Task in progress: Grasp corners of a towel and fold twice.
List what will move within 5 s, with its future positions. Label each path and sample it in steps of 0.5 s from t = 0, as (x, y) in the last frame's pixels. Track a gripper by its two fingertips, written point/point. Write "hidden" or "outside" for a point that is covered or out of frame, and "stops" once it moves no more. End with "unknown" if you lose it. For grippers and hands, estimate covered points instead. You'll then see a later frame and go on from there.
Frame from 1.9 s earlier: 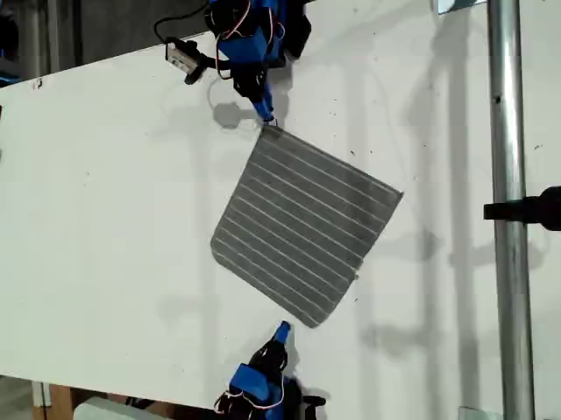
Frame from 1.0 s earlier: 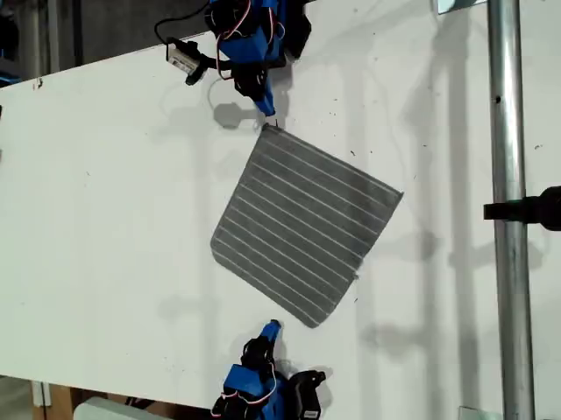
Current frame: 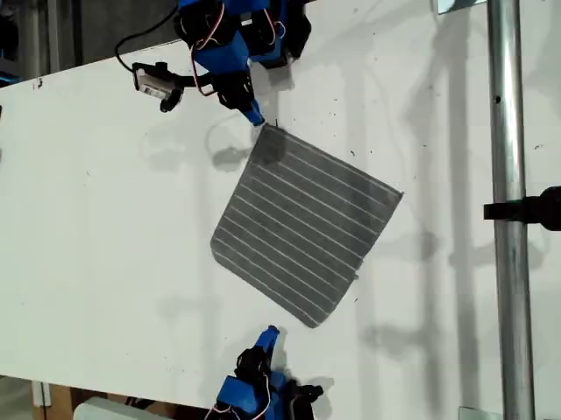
grey striped towel: (304, 224) (304, 224) (304, 224) (304, 224) (304, 224) (305, 225) (303, 221) (300, 214) (298, 207) stops
robot's left gripper: (274, 326)/(274, 326) (273, 334)/(273, 335) (283, 344)/(283, 344) (287, 341)/(278, 347) (288, 342)/(278, 348) (289, 342)/(279, 349) (292, 344)/(282, 352) (293, 344)/(284, 351) (295, 343)/(286, 349) (295, 343)/(286, 350) (295, 339)/(286, 346)
robot's right gripper: (256, 119)/(256, 119) (277, 138)/(277, 139) (321, 159)/(323, 162) (330, 171)/(358, 193) (341, 177)/(368, 200) (357, 184)/(378, 203) (345, 157)/(362, 179) (332, 137)/(348, 158) (351, 142)/(372, 159) (347, 146)/(366, 163) (349, 150)/(349, 151)

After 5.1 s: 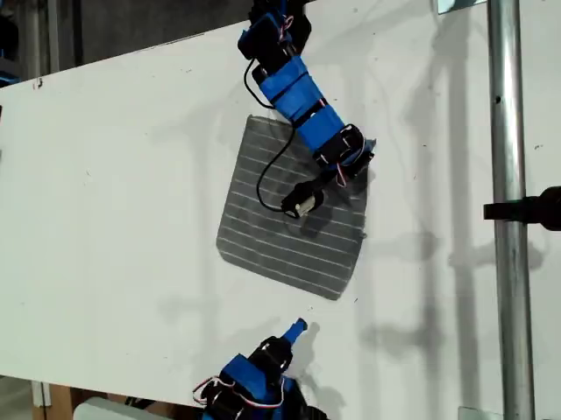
grey striped towel: (297, 205) (297, 205) (297, 205) (295, 206) (304, 211) (302, 213) (295, 210) (289, 208) stops
robot's left gripper: (296, 330)/(286, 340) (307, 300)/(290, 316) (324, 290)/(305, 304) (332, 282)/(331, 283) (346, 296)/(346, 296) (281, 280)/(280, 280) (257, 267)/(257, 267) (285, 272)/(277, 282) (273, 277)/(263, 292) (262, 295)/(254, 309) (274, 339)/(274, 342)
robot's right gripper: (349, 150)/(349, 150) (348, 151)/(348, 151) (348, 151)/(348, 151) (346, 152)/(346, 153) (370, 157)/(370, 157) (296, 126)/(297, 126) (278, 112)/(278, 113) (306, 129)/(306, 130) (299, 129)/(303, 137) (288, 106)/(294, 125) (304, 84)/(306, 107)

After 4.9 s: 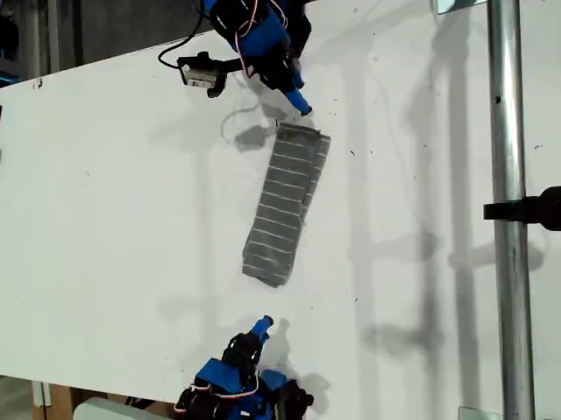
robot's left gripper: (267, 326)/(263, 335) (288, 340)/(288, 340) (289, 340)/(289, 340) (292, 341)/(292, 342) (293, 342)/(293, 342) (294, 343)/(294, 343) (294, 342)/(294, 342) (295, 339)/(295, 339) (292, 323)/(292, 323) stops
robot's right gripper: (297, 86)/(300, 107) (301, 92)/(298, 125) (302, 118)/(293, 148) (317, 150)/(311, 171) (315, 132)/(315, 133) (305, 130)/(305, 131) (273, 206)/(273, 211) (258, 180)/(258, 181) (278, 108)/(278, 109) stops

